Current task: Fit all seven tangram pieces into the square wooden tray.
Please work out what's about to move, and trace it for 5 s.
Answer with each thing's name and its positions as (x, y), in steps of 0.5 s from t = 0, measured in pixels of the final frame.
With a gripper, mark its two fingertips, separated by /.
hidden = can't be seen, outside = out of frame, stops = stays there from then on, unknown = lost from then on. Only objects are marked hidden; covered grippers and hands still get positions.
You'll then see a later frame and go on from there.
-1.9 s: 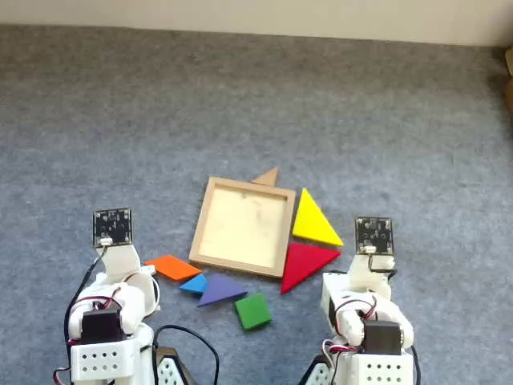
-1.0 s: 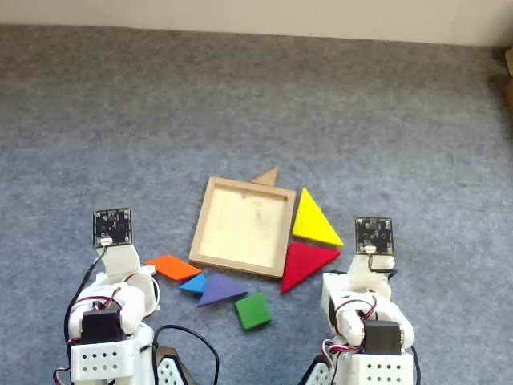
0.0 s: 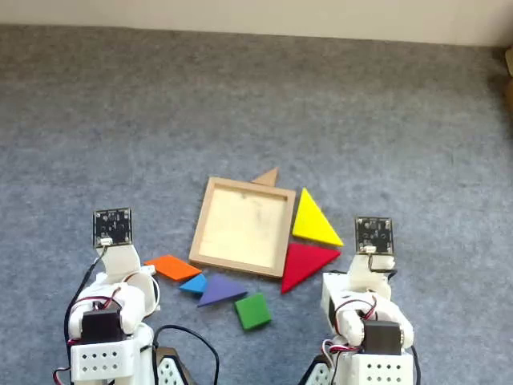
right gripper: (345, 295)/(351, 295) (345, 295)/(351, 295) (345, 295)/(351, 295) (344, 258)/(349, 258) (342, 222)/(347, 222) (349, 216)/(355, 216) (343, 222)/(350, 222) (324, 219)/(333, 218) (306, 225)/(329, 218) (301, 225)/(335, 211) (302, 228)/(338, 213)

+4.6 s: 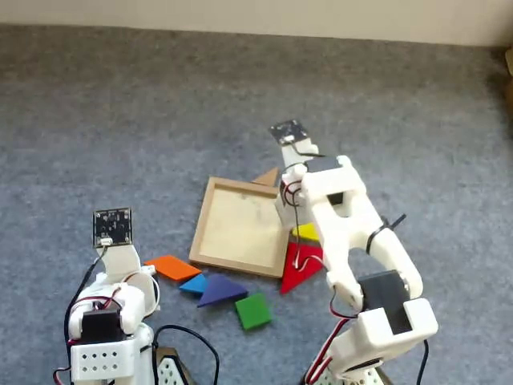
large yellow triangle: (313, 222) (317, 222) (320, 222) (326, 222) (326, 222) (326, 222) (324, 221) (324, 217) hidden hidden hidden
right gripper: (301, 225)/(337, 209) (302, 229)/(338, 213) (304, 233)/(340, 217) (309, 234)/(344, 220) (308, 231)/(337, 220) (308, 230)/(334, 219) (308, 227)/(331, 217) (304, 224)/(326, 213) (283, 225)/(301, 209) (263, 219)/(271, 197) (253, 217)/(259, 193)

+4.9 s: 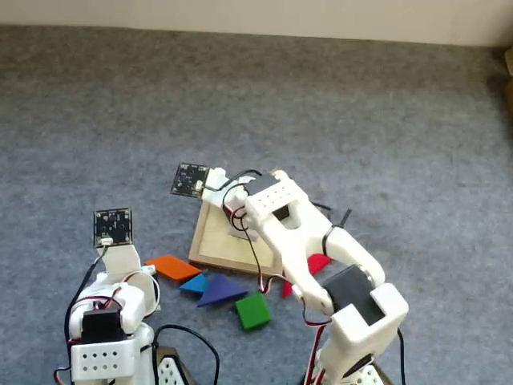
large red triangle: (304, 265) (304, 265) (304, 265) (304, 265) (304, 265) (304, 264) (306, 262) (308, 260) (309, 257) stops
right gripper: (252, 217)/(258, 193) (255, 216)/(264, 191) (257, 216)/(270, 190) (263, 218)/(283, 195) (291, 234)/(323, 223) (299, 263)/(336, 258) (296, 260)/(332, 263) (292, 258)/(329, 268) (293, 253)/(327, 268) (293, 248)/(323, 265) (295, 245)/(322, 263)

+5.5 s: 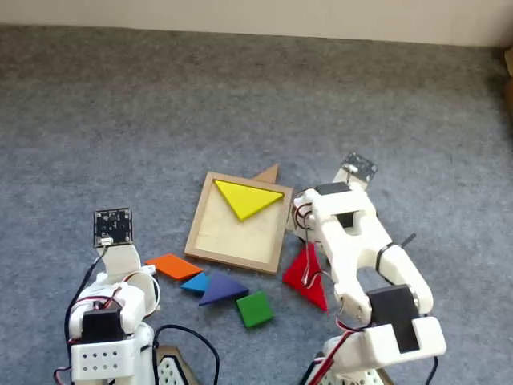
large red triangle: (306, 278) (305, 283) (305, 284) (305, 284) (305, 284) (305, 284) (307, 287) (308, 290) (307, 291) (307, 291) hidden
right gripper: (308, 247)/(328, 261) (307, 253)/(328, 264) (298, 267)/(325, 271) (287, 282)/(322, 279) (287, 284)/(324, 281) (287, 284)/(324, 281) (291, 282)/(326, 280) (292, 287)/(325, 283) (289, 294)/(322, 285) (287, 298)/(320, 285) (286, 300)/(319, 287)

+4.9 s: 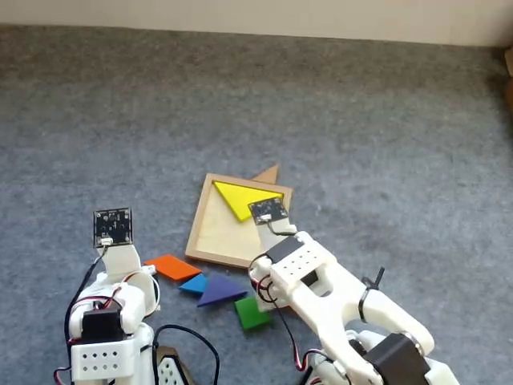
purple triangle: (220, 290) (220, 290) (220, 290) (220, 290) (220, 290) (220, 290) (220, 290) (219, 286) (219, 283) stops
right gripper: (286, 300)/(319, 286) (285, 302)/(319, 290) (285, 302)/(319, 292) (285, 302)/(319, 293) (286, 298)/(320, 293) (286, 296)/(319, 293) (286, 293)/(317, 291) (287, 288)/(316, 289) (288, 284)/(316, 285) (289, 279)/(316, 281) (290, 275)/(319, 280)

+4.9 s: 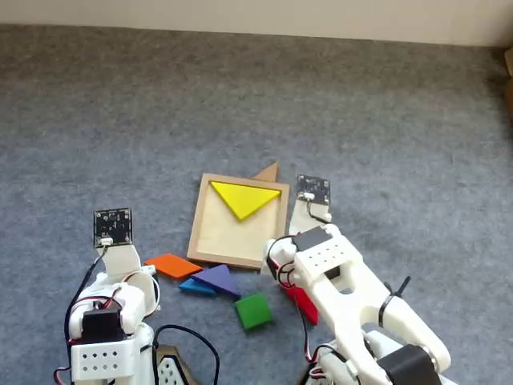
large red triangle: (305, 288) (305, 289) (305, 290) (305, 290) (305, 290) (305, 290) (306, 290) (308, 292) hidden (302, 274) (298, 272)
right gripper: (290, 274)/(319, 280) (289, 277)/(320, 281) (288, 281)/(321, 283) (287, 288)/(319, 287) (286, 290)/(318, 288) (287, 290)/(317, 288) (289, 290)/(317, 289) (293, 293)/(320, 291) (299, 293)/(326, 290) (286, 276)/(313, 273) (281, 273)/(309, 270)

